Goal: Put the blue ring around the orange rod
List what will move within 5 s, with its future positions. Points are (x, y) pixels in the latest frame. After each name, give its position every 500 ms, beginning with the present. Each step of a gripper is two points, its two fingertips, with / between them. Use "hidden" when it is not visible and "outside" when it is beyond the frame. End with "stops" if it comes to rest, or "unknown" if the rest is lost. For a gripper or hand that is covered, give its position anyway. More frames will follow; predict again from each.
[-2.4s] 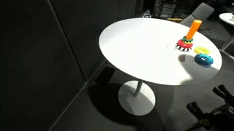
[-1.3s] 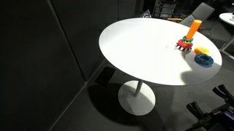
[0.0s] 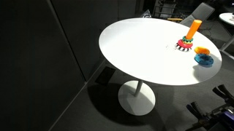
gripper: outside outside outside/(226, 27) (226, 31)/(212, 33) (215, 39)/(204, 42) (213, 41)/(203, 44) (212, 45)/(202, 48) (207, 50)/(197, 53) (204, 53)/(195, 56) (204, 55)/(194, 59) (203, 56)/(194, 61)

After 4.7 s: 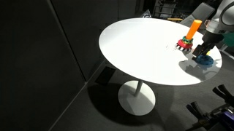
blue ring: (204, 60) (204, 60) (203, 60) (203, 58) (206, 52) (210, 45) (214, 36) (216, 28) (215, 18) (210, 16) (203, 15)
gripper: (203, 56)/(194, 60) (203, 57)/(194, 61) (202, 59)/(194, 62) (200, 60)/(197, 62) (204, 54)/(200, 56) (207, 46)/(204, 48) (211, 39)/(207, 40) (211, 29)/(207, 30) (212, 19)/(207, 19) (208, 13)/(204, 14) (201, 14)/(197, 15)

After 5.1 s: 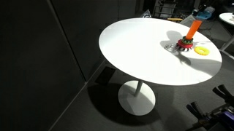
blue ring: (202, 15) (199, 17) (198, 18) (199, 19) stops
gripper: (199, 15)/(195, 16) (195, 18)/(191, 18) (195, 19)/(191, 20) (196, 19)/(192, 20) (197, 19)/(194, 20) stops

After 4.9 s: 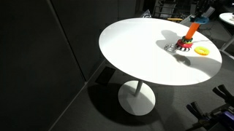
blue ring: (200, 20) (200, 19) (200, 19) (199, 20) (199, 20) (189, 36) stops
gripper: (197, 21)/(193, 22) (197, 20)/(193, 21) (197, 20)/(193, 21) (196, 21)/(193, 22) (196, 21)/(193, 22) (198, 20)/(191, 21) (201, 18)/(190, 20) (203, 19)/(193, 22) (210, 20)/(199, 23) (215, 20)/(204, 23) (217, 21)/(206, 24)

